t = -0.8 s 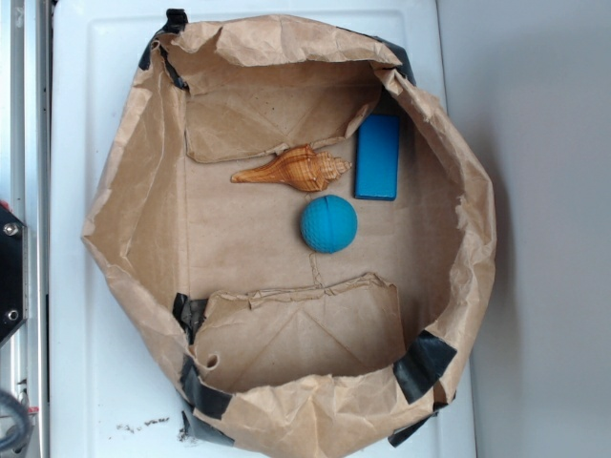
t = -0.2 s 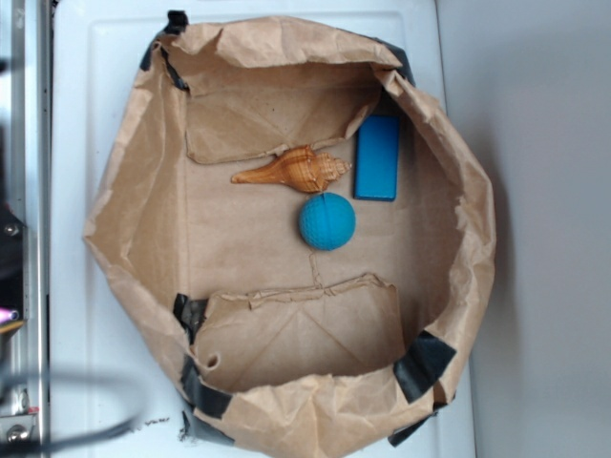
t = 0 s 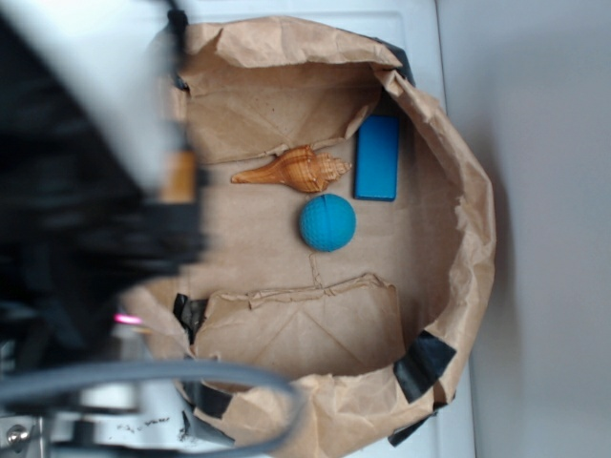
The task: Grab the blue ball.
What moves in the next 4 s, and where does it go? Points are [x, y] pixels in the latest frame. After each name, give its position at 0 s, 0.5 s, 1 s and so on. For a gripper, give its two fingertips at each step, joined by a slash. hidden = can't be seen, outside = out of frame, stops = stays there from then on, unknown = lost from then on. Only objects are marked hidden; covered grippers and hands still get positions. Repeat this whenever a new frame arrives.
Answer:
blue dimpled ball: [327, 222] [327, 222] hidden hidden [346, 231] [346, 220] [343, 210] [338, 203] [320, 202]
orange conch shell: [297, 171] [297, 171] hidden hidden hidden hidden hidden [295, 183] [292, 181]
black robot gripper: [67, 286]/[67, 181] [149, 279]/[150, 176] [223, 269]/[230, 174] [298, 258]/[310, 172] [334, 261]/[349, 179] [345, 252]/[361, 175] [344, 239]/[358, 168] [341, 229]/[355, 166] [322, 228]/[334, 171]

